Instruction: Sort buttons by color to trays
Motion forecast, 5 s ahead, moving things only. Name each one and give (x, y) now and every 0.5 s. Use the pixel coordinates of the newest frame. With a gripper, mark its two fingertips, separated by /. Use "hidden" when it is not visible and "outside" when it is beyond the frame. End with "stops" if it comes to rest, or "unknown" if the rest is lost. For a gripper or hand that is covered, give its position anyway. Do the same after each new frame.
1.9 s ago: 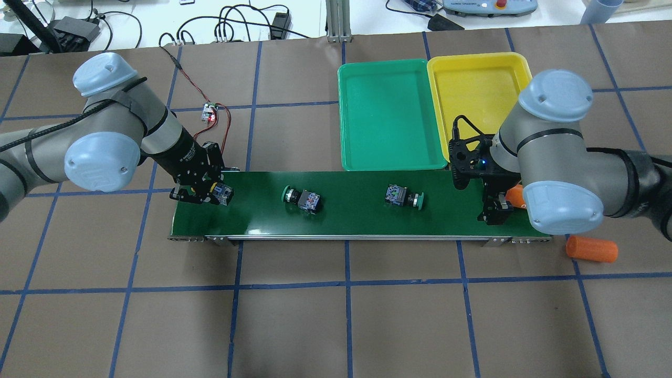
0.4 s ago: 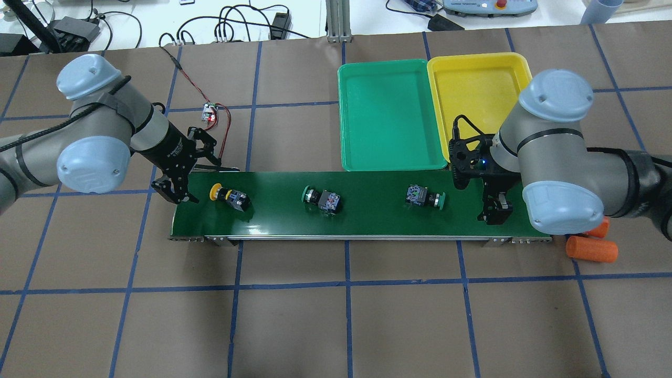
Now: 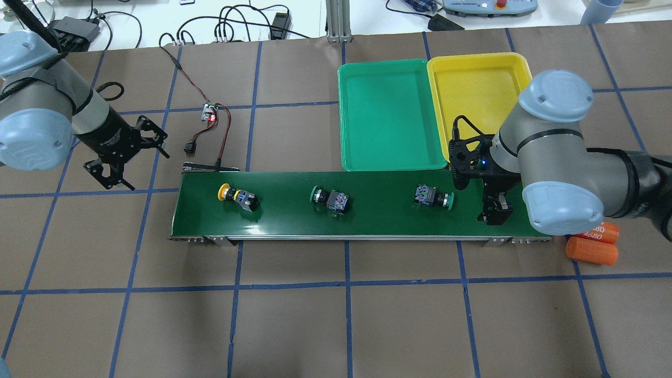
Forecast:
green push button: (434, 196) (441, 196) (449, 196) (456, 196) (463, 197) (467, 192) (459, 176) (433, 151) (409, 129) (408, 140) (408, 140)
green push button: (331, 198) (338, 198) (345, 198) (352, 198) (359, 198) (366, 198) (374, 198) (381, 198) (389, 198) (396, 198) (404, 198)
yellow push button: (237, 196) (245, 196) (251, 196) (258, 196) (265, 196) (273, 196) (280, 196) (287, 196) (294, 196) (302, 196) (310, 196)
robot's left gripper: (137, 187)/(167, 158) (74, 171)/(112, 152) (51, 138)/(87, 137) (63, 127)/(90, 139) (73, 126)/(94, 142) (80, 124)/(97, 143) (82, 124)/(98, 143) (84, 124)/(101, 143) (86, 125)/(102, 144) (95, 129)/(110, 147) (102, 135)/(108, 143)
robot's right gripper: (480, 219)/(473, 180) (480, 219)/(473, 181) (478, 218)/(471, 180) (474, 216)/(468, 179) (472, 216)/(466, 182) (470, 208)/(467, 189) (463, 185)/(460, 169) (425, 151)/(423, 136) (412, 137)/(411, 122) (415, 143)/(412, 115) (435, 151)/(432, 123)

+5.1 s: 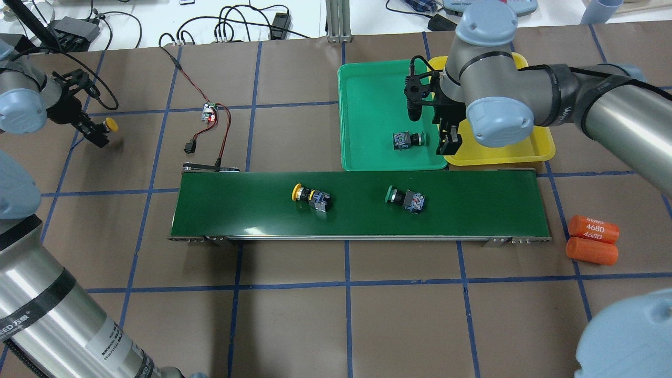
green push button: (405, 198) (413, 198) (421, 198) (429, 198) (437, 198) (444, 199) (448, 201) (446, 183) (425, 137) (414, 128) (407, 122)
yellow push button: (312, 196) (320, 196) (327, 196) (335, 196) (343, 196) (350, 196) (357, 196) (364, 196) (372, 196) (380, 196) (389, 196)
yellow push button: (101, 128) (99, 121) (122, 136) (147, 151) (171, 160) (188, 169) (200, 174) (207, 183) (215, 194) (224, 198) (231, 198)
robot's left gripper: (102, 134)/(108, 141) (104, 135)/(105, 136) (124, 153)/(125, 154) (151, 166)/(151, 167) (175, 169)/(175, 170) (190, 178)/(190, 179) (203, 181)/(203, 181) (209, 190)/(209, 191) (215, 201)/(216, 202) (216, 184)/(222, 209) (205, 169)/(216, 204)
robot's right gripper: (440, 153)/(437, 125) (466, 188)/(460, 158) (466, 210)/(461, 180) (463, 212)/(460, 182) (463, 213)/(459, 182) (462, 213)/(459, 184) (461, 216)/(458, 199) (458, 200)/(456, 183) (439, 148)/(437, 132) (419, 133)/(417, 118) (419, 138)/(416, 115)

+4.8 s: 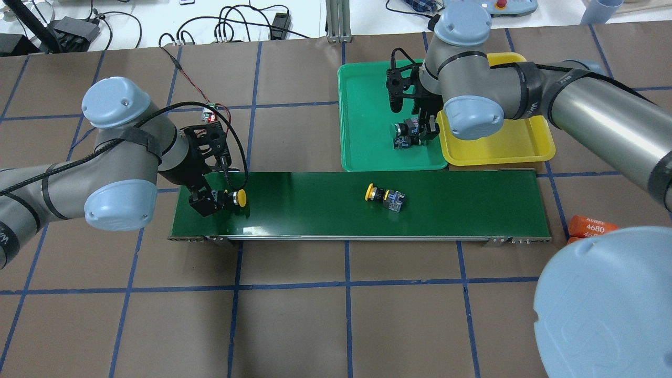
green push button: (410, 128) (403, 114) stops
yellow push button: (385, 196) (394, 196) (403, 196) (411, 196) (420, 196) (429, 196) (438, 196) (445, 193) (452, 189) (460, 186) (473, 141)
yellow push button: (229, 198) (235, 198) (243, 198) (251, 198) (259, 198) (267, 198) (276, 198) (284, 198) (292, 198) (300, 198) (309, 198)
robot's left gripper: (209, 174)/(218, 208) (202, 153)/(218, 185) (173, 130)/(210, 149) (150, 153)/(201, 155) (158, 166)/(209, 166) (157, 164)/(209, 163) (155, 161)/(208, 161) (154, 157)/(207, 156) stops
robot's right gripper: (418, 135)/(416, 117) (428, 142)/(425, 119) (475, 168)/(467, 137) (482, 201)/(474, 165) (476, 221)/(473, 185) (471, 229)/(468, 192) (467, 227)/(464, 189) (466, 226)/(463, 188) (466, 222)/(463, 188) (464, 194)/(463, 180) (471, 146)/(470, 133)

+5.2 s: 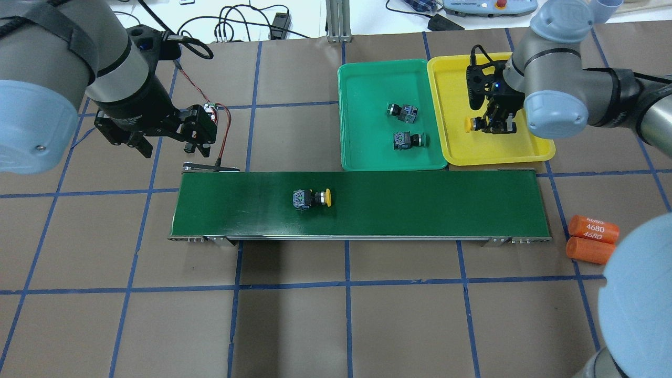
yellow push button: (484, 124) (503, 133) (506, 135) (507, 136) hidden hidden hidden hidden hidden hidden hidden
yellow push button: (312, 198) (320, 198) (328, 198) (336, 198) (344, 198) (353, 198) (360, 198) (364, 198) (374, 198) (383, 198) (390, 198)
robot's right gripper: (487, 133)/(485, 121) (516, 130)/(513, 117) (520, 144)/(512, 114) (516, 171)/(507, 138) (487, 204)/(479, 169) (469, 216)/(462, 181) stops

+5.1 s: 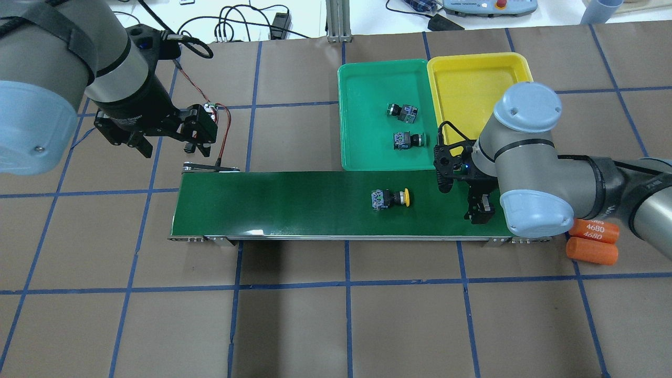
yellow push button: (391, 198) (397, 198) (403, 198) (413, 198) (423, 198) (431, 198) (439, 198) (447, 198) (455, 199) (458, 187) (460, 161)
robot's left gripper: (154, 153)/(206, 152) (153, 153)/(206, 152) (153, 153)/(206, 152) (153, 153)/(206, 152) (152, 149)/(205, 149) (143, 153)/(199, 152) (147, 160)/(204, 155) (156, 167)/(212, 161) (165, 169)/(220, 164) (162, 169)/(218, 163) (173, 187)/(227, 183)
robot's right gripper: (467, 217)/(461, 182) (467, 217)/(461, 182) (467, 217)/(461, 182) (467, 217)/(462, 182) (467, 217)/(462, 182) (467, 217)/(462, 182) (467, 217)/(461, 182) (467, 217)/(461, 182) (466, 215)/(461, 182) (463, 206)/(461, 189) (463, 192)/(461, 178)

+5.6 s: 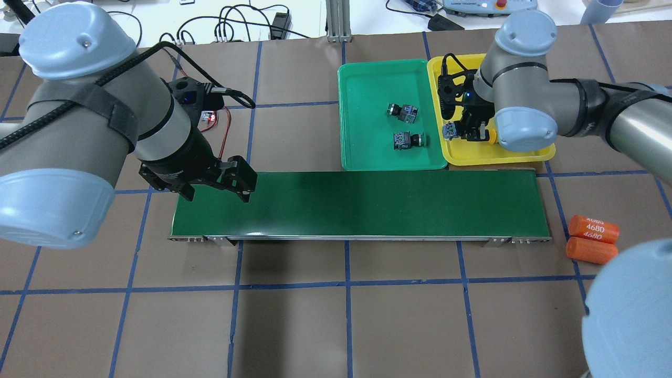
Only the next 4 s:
robot's left gripper: (197, 197)/(247, 198) (198, 195)/(249, 196) (194, 189)/(245, 190) (190, 183)/(241, 184) stops
robot's right gripper: (466, 130)/(464, 118) (471, 127)/(469, 109) (478, 128)/(474, 94) (490, 126)/(484, 87) (495, 135)/(496, 91) (474, 132)/(503, 97) (474, 141)/(523, 131) (473, 141)/(524, 138) (469, 133)/(526, 129)

